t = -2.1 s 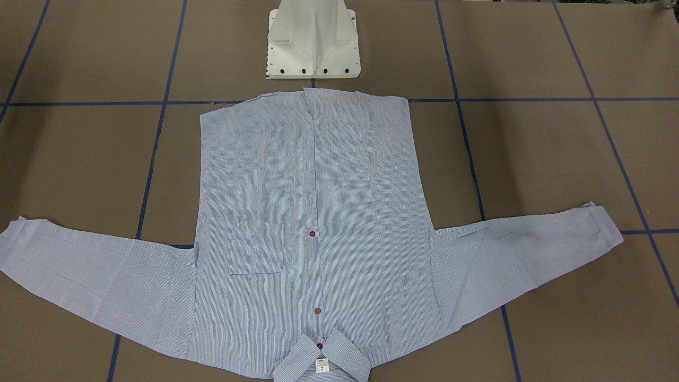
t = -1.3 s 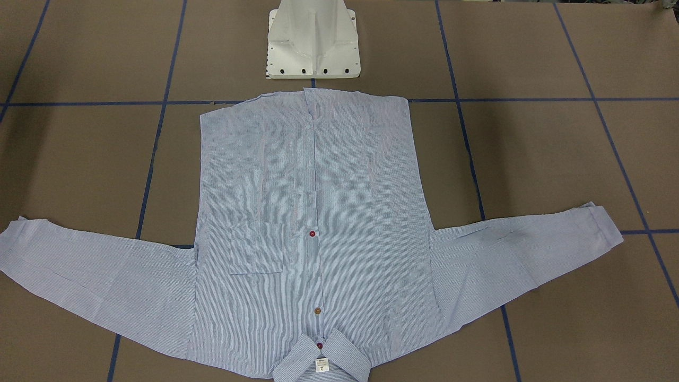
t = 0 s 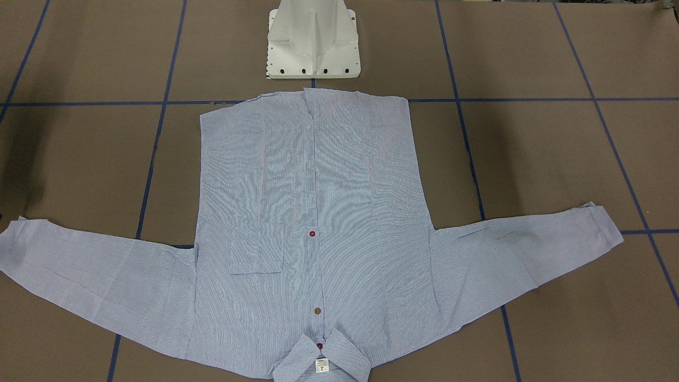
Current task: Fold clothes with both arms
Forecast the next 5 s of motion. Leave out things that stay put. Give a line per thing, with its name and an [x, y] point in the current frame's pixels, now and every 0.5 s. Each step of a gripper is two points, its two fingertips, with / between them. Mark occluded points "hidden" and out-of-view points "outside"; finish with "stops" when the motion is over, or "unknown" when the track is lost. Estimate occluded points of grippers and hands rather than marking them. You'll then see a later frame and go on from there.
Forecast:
light blue striped shirt: [313, 243] [313, 243] [313, 243] [313, 243] [313, 243] [313, 243] [313, 243] [313, 243] [315, 243] [326, 242] [337, 241]
robot's right gripper: outside [18, 224]/outside [23, 225]/outside [31, 223]/[9, 227] [30, 225]/[15, 227] [22, 227]/[10, 228] [13, 228]/[12, 228] [11, 226]/[11, 226] [48, 227]/[47, 227] [165, 201]/[164, 201] [278, 200]/[278, 200]

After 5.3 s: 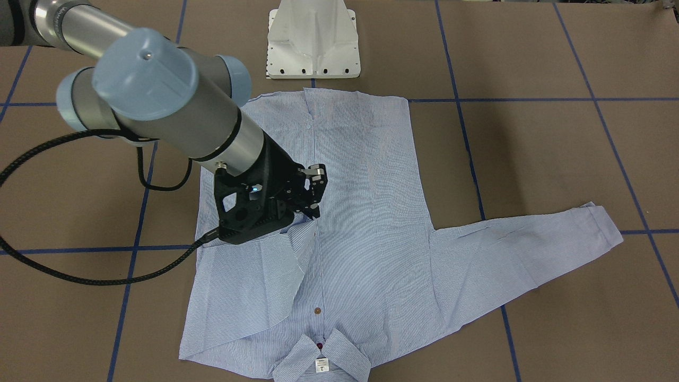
robot's left gripper: outside outside outside outside outside outside outside outside outside/[661, 193] [657, 213]/[625, 212] [636, 222]/[611, 225]
robot's right gripper: [315, 213]/[314, 213] [346, 226]/[346, 226] [359, 228]/[359, 228] [376, 232]/[375, 232] [389, 228]/[389, 228] [388, 228]/[388, 228] [393, 225]/[380, 229] [409, 210]/[370, 224] [347, 223]/[303, 234] [262, 210]/[214, 221] [222, 194]/[171, 205]

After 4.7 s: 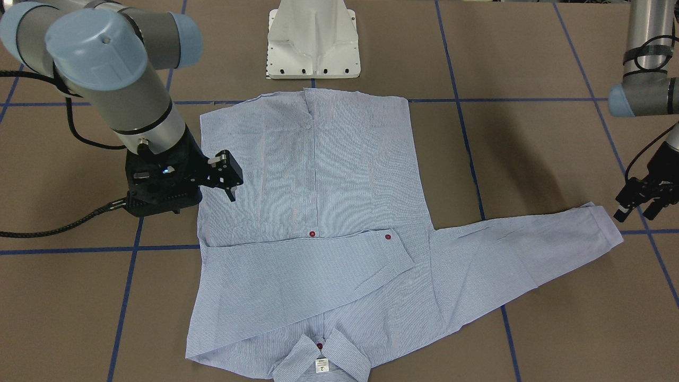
light blue striped shirt: [345, 241] [345, 241] [345, 241] [345, 241] [345, 241] [345, 241] [345, 241] [343, 241] [341, 241] [334, 240] [323, 239]
robot's left gripper: [646, 218]/[618, 220] [627, 224]/[604, 226] [621, 225]/[602, 227] [620, 225]/[602, 227] [617, 225]/[603, 227] [612, 226]/[605, 227] [606, 225]/[606, 225] [588, 216]/[587, 216] [563, 211]/[563, 211] [505, 209]/[504, 209] [392, 217]/[391, 218]
robot's right gripper: [233, 199]/[183, 210] [220, 193]/[169, 204] [223, 192]/[172, 204] [225, 191]/[175, 203] [226, 191]/[176, 202] [225, 191]/[175, 202] [225, 191]/[175, 202] [208, 191]/[157, 201] [155, 187]/[104, 195] [93, 186]/[39, 197] [56, 185]/outside

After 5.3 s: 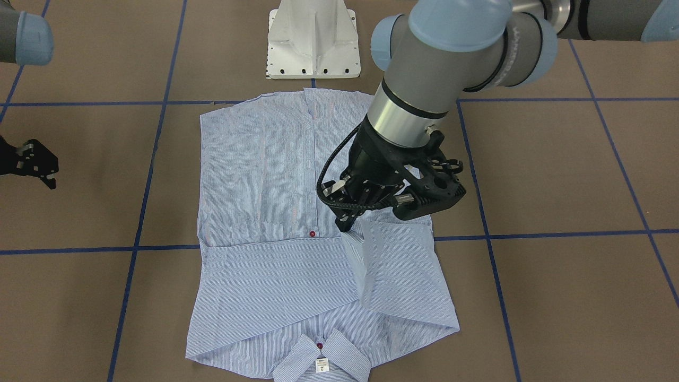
robot's left gripper: [344, 226]/[343, 226] [317, 222]/[317, 222] [286, 232]/[285, 232] [251, 235]/[250, 235] [244, 223]/[217, 221] [282, 206]/[244, 200] [342, 171]/[305, 166] [387, 142]/[350, 135] [395, 141]/[357, 134] stops
robot's right gripper: [52, 186]/outside [51, 187]/outside [50, 188]/outside [50, 189]/outside [49, 190]/outside [59, 190]/[3, 197] [118, 163]/[73, 168] [175, 132]/[137, 134] [212, 116]/[178, 118] [222, 122]/[195, 124] [221, 124]/[196, 125]

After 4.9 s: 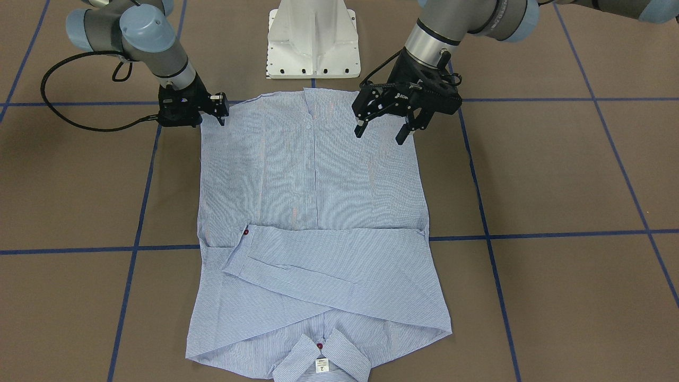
robot's left gripper: [396, 143]/[359, 136] [397, 144]/[359, 137] [397, 144]/[359, 136] [397, 141]/[359, 134] [398, 142]/[360, 134] [409, 144]/[371, 137] [428, 138]/[394, 136] [425, 120]/[393, 120] [418, 109]/[389, 110] [411, 108]/[393, 110] [412, 109]/[397, 111]
robot's right gripper: [222, 124]/[196, 125] [220, 122]/[198, 123] [218, 121]/[199, 122] [216, 121]/[199, 122] [210, 120]/[206, 120] [214, 115]/[213, 115] [217, 115]/[216, 115] stops

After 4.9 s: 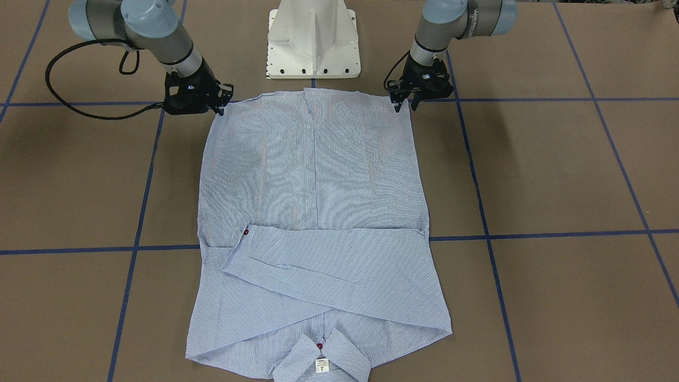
light blue striped shirt: [315, 238] [315, 238] [315, 238] [316, 234] [317, 225] [319, 200] [319, 190] [319, 196] [319, 203] [320, 213] [320, 223]
robot's left gripper: [412, 109]/[396, 110] [410, 109]/[399, 110] [404, 107]/[404, 107] [404, 104]/[404, 104] [406, 80]/[406, 80] [405, 46]/[405, 46] [399, 42]/[399, 42] [410, 84]/[410, 84] [420, 102]/[420, 102] [426, 111]/[426, 111] [439, 129]/[439, 129]
robot's right gripper: [222, 114]/[221, 114] [221, 114]/[221, 114] [222, 112]/[221, 112] [223, 108]/[222, 108] [223, 88]/[223, 88] [226, 53]/[225, 53] [221, 53]/[221, 53] [213, 84]/[213, 84] [208, 110]/[207, 110] [200, 129]/[199, 129] [192, 146]/[191, 146]

